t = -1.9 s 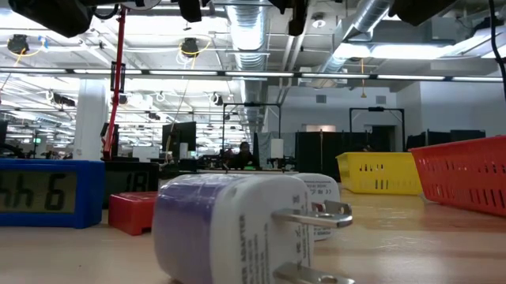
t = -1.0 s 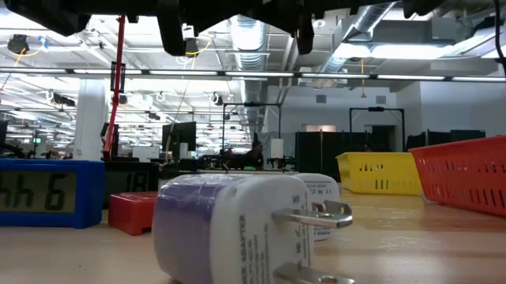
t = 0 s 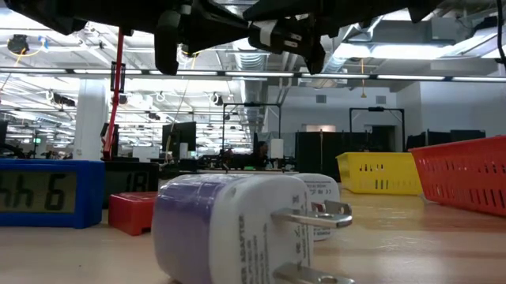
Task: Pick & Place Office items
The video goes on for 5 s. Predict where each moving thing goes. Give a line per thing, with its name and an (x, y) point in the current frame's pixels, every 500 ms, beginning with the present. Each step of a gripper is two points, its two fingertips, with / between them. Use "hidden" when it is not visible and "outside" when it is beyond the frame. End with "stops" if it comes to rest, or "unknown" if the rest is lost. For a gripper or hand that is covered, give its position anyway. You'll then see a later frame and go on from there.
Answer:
black charger with white label: (278, 35) (311, 117) (353, 125) (399, 118) (402, 136) (358, 93) (283, 63) (316, 141) (345, 157) (375, 173) (374, 184)
robot's left gripper: (247, 26)/(248, 32) (204, 35)/(204, 36) (193, 49)/(191, 49) (190, 56)/(187, 57) (190, 56)/(187, 57) (186, 48)/(181, 46) (198, 79)/(190, 80) (198, 114)/(190, 117) (197, 101)/(190, 103) stops
robot's right gripper: (245, 18)/(249, 40) (278, 114)/(285, 127) (329, 134)/(336, 138) (388, 136)/(390, 135) (392, 158)/(392, 156) (349, 109)/(353, 112) (241, 43)/(250, 60) (308, 170)/(315, 175) (367, 192)/(370, 194) (374, 201)/(377, 202) (374, 202)/(377, 203)

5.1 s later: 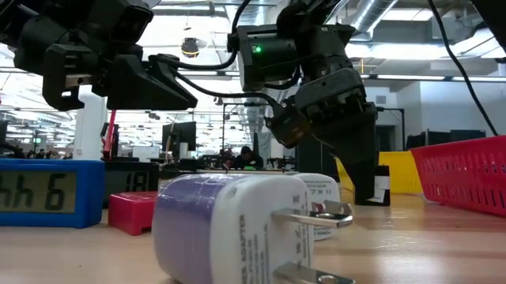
black charger with white label: (372, 185) (370, 185) (374, 185) (377, 185) (376, 151) (375, 116) (390, 137) (384, 167) (381, 177) (381, 181) (381, 181)
robot's left gripper: (197, 102)/(190, 105) (197, 102)/(190, 105) (196, 102)/(189, 105) (197, 103)/(190, 105) (197, 103)/(190, 105) (196, 103)/(190, 105) (196, 106)/(189, 108) (197, 108)/(190, 110) (197, 108)/(190, 110) (192, 91)/(186, 92) (151, 113)/(118, 107)
robot's right gripper: (371, 199)/(374, 201) (361, 174)/(362, 175) (370, 177)/(376, 175) (372, 176)/(377, 174) (371, 168)/(374, 168) (377, 102)/(380, 102) (382, 134)/(384, 134) (384, 163)/(387, 161) (376, 165)/(380, 163) (371, 139)/(374, 137) (306, 79)/(312, 85)

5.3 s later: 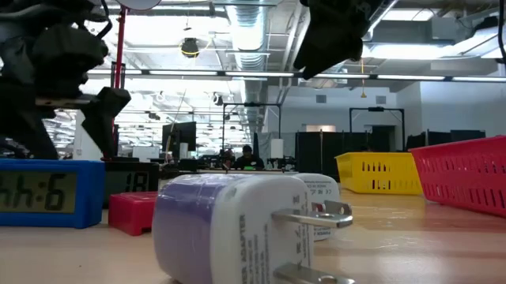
plain black charger: hidden hidden hidden (133, 96) (128, 42) (129, 43) (144, 48) (214, 68) (284, 89) (346, 110) (375, 133)
robot's left gripper: (112, 153)/(61, 160) (104, 182)/(55, 195) (107, 177)/(83, 183) (146, 109)/(126, 96) (145, 59)/(122, 29) (146, 56)/(123, 27) (153, 57)/(133, 28) (150, 48)/(127, 17) (165, 65)/(122, 19) (188, 74)/(136, 40) (188, 73)/(137, 39)
robot's right gripper: (297, 69)/(304, 78) (291, 76)/(300, 84) (291, 75)/(300, 83) (236, 45)/(240, 52) (189, 7)/(192, 22) outside/(168, 7) (126, 28)/(134, 37) (131, 33)/(134, 37) (171, 39)/(171, 47) (350, 103)/(351, 108) (384, 131)/(390, 133)

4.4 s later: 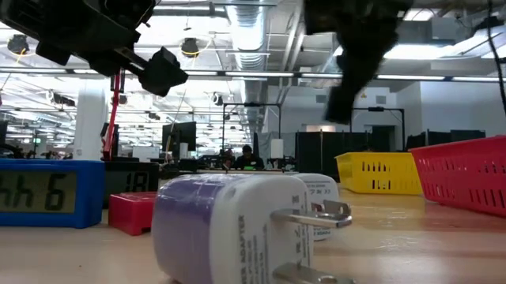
plain black charger: (340, 106) (369, 129) (393, 147) hidden hidden hidden hidden hidden hidden hidden hidden
robot's left gripper: (186, 76)/(134, 42) (188, 73)/(137, 39) (188, 73)/(137, 40) (188, 73)/(137, 40) (188, 73)/(137, 39) (188, 73)/(136, 39) (188, 73)/(137, 39) (161, 95)/(101, 67) (131, 133)/(77, 124) (130, 164)/(75, 162) (134, 187)/(88, 193)
robot's right gripper: (340, 104)/(338, 109) (384, 126)/(389, 128) (393, 160)/(398, 159) (395, 180)/(400, 177) (394, 177)/(400, 173) (395, 177)/(404, 173) (398, 146)/(405, 143) (324, 61)/(331, 76) (305, 69)/(314, 82) (304, 78)/(313, 89) (304, 78)/(313, 89)

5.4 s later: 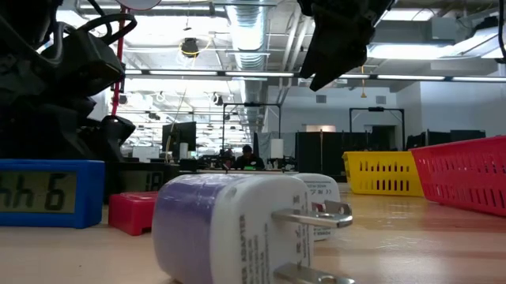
black digital clock: (138, 185) (174, 111) (215, 34) hidden hidden hidden hidden hidden hidden hidden hidden
robot's left gripper: (134, 187)/(117, 190) (158, 155)/(151, 159) (199, 6)/(197, 15) outside outside outside outside outside (147, 9)/(144, 17) (146, 13)/(143, 18) (148, 18)/(146, 18)
robot's right gripper: (304, 77)/(313, 89) (288, 61)/(306, 87) outside/(244, 46) outside outside outside outside outside outside outside outside

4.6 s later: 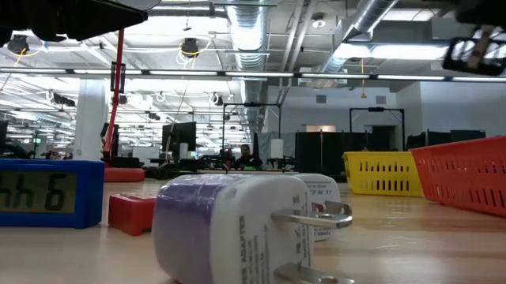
robot's left gripper: (146, 14)/(143, 17) (150, 22)/(148, 20) (157, 32)/(159, 32) (159, 37)/(163, 38) stops

